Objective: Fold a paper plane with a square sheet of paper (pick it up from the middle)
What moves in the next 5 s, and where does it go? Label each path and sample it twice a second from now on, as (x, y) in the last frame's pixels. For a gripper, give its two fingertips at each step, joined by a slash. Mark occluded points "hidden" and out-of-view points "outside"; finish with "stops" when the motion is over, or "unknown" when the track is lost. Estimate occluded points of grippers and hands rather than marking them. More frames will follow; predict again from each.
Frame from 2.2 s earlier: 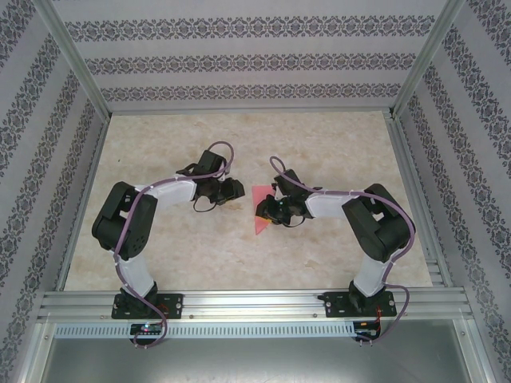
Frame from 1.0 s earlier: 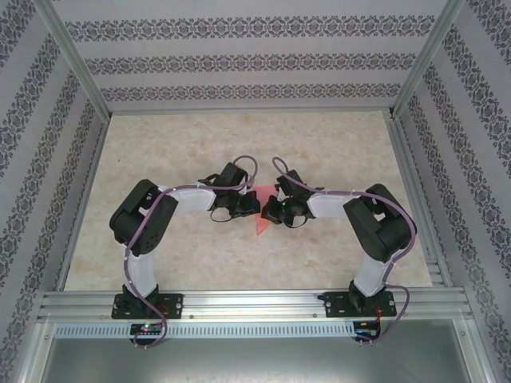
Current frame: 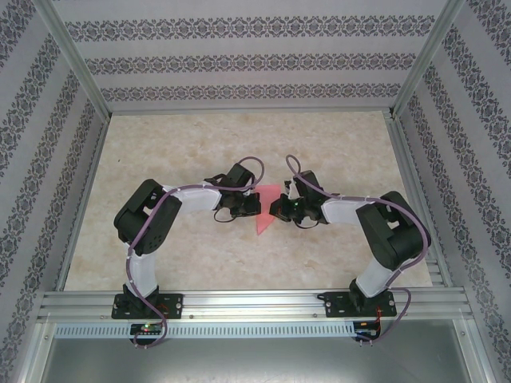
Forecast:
robot's right gripper: (268, 213)/(269, 213) (272, 214)/(273, 214) (280, 211)/(281, 211) (275, 205)/(275, 205) (283, 205)/(283, 205) (269, 210)/(269, 210) (261, 229)/(261, 229) (258, 228)/(258, 228) (257, 232)/(257, 232) (254, 233)/(254, 233) (275, 207)/(275, 208)

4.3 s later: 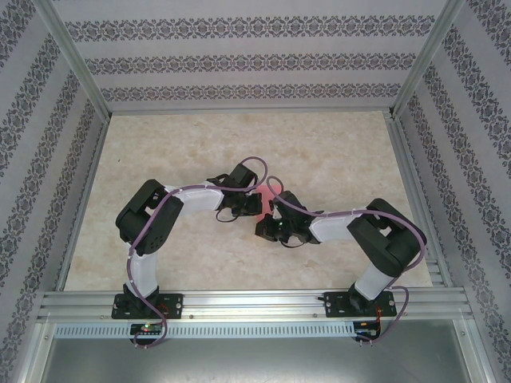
robot's left gripper: (258, 212)/(258, 212) (258, 212)/(259, 212) (260, 210)/(260, 210) (254, 211)/(260, 210) (260, 225)/(262, 224) (258, 224)/(258, 224) stops
robot's right gripper: (255, 233)/(255, 233) (264, 216)/(265, 216) (272, 209)/(272, 209) (273, 211)/(273, 211) (272, 210)/(272, 210) (273, 209)/(273, 209) (263, 212)/(263, 212) (263, 217)/(263, 217) (268, 215)/(269, 215) (286, 205)/(286, 205) (273, 201)/(273, 201)

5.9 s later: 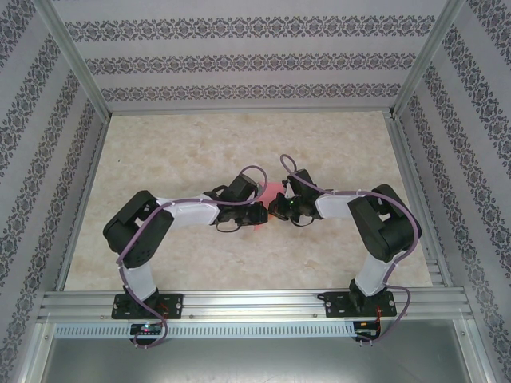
robot's left gripper: (263, 219)/(266, 219) (263, 223)/(264, 223) (258, 230)/(258, 230) (251, 229)/(252, 229) (260, 218)/(261, 218) (259, 213)/(259, 213) (257, 214)/(257, 214) (257, 214)/(257, 214) (253, 214)/(256, 213) (242, 196)/(257, 195) (240, 206)/(254, 210)
robot's right gripper: (269, 213)/(269, 213) (269, 213)/(269, 213) (269, 213)/(269, 213) (268, 214)/(268, 214) (278, 203)/(284, 207) (282, 208)/(290, 214) (277, 209)/(284, 214) (274, 208)/(278, 212) (274, 211)/(274, 211) (273, 196)/(273, 196) (275, 198)/(275, 199)

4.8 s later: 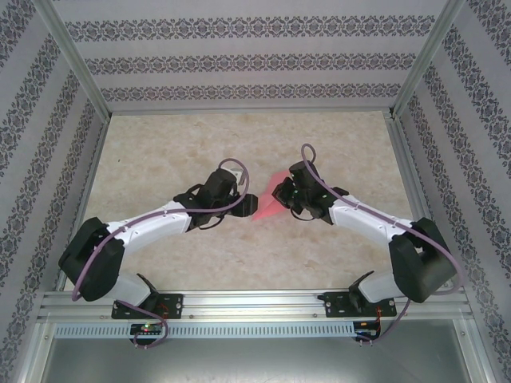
pink folded paper: (275, 197) (275, 201) (275, 204) (275, 207) stops
robot's left gripper: (239, 201)/(254, 202) (245, 209)/(260, 217) (256, 208)/(269, 220) (261, 211)/(268, 217) (265, 212)/(268, 215) (265, 217)/(268, 218) (266, 218)/(268, 219) (266, 218)/(269, 219) (266, 219)/(271, 219) (259, 213)/(267, 214) (260, 215)/(265, 215)
robot's right gripper: (275, 194)/(275, 194) (274, 201)/(275, 201) (273, 205)/(273, 205) (272, 204)/(272, 205) (271, 202)/(275, 207) (274, 193)/(283, 202) (273, 204)/(280, 209) (273, 210)/(280, 214) (272, 209)/(280, 214) (270, 208)/(280, 214) (268, 206)/(279, 213)

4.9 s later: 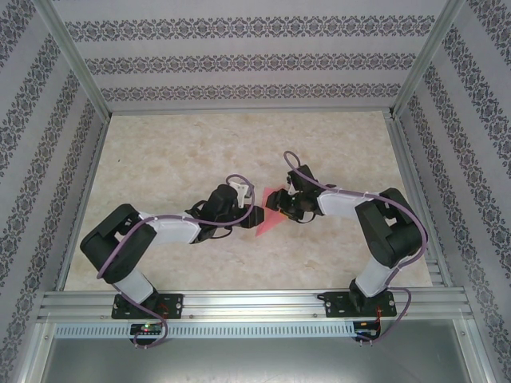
robot's right gripper: (268, 207)/(279, 213) (267, 206)/(279, 213) (268, 207)/(279, 213) (269, 208)/(279, 213) (268, 208)/(278, 213) (267, 207)/(278, 213) (267, 208)/(278, 213) (267, 208)/(277, 213) (267, 208)/(277, 213) (271, 203)/(281, 208) (271, 201)/(271, 201)

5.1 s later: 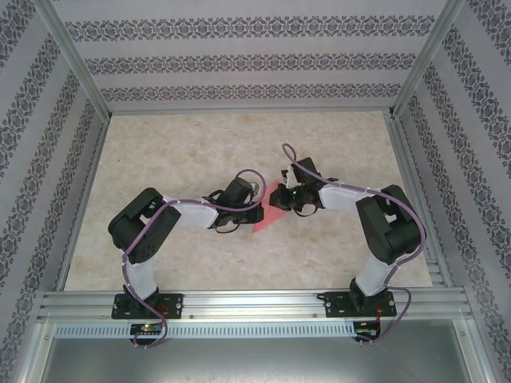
robot's right gripper: (269, 204)/(269, 204) (264, 208)/(264, 208) (268, 207)/(268, 208) (269, 201)/(269, 201) (264, 209)/(264, 209) (270, 203)/(270, 203) (287, 182)/(287, 182) (276, 180)/(276, 181) (271, 197)/(272, 198) (283, 182)/(283, 182) (264, 200)/(264, 201)

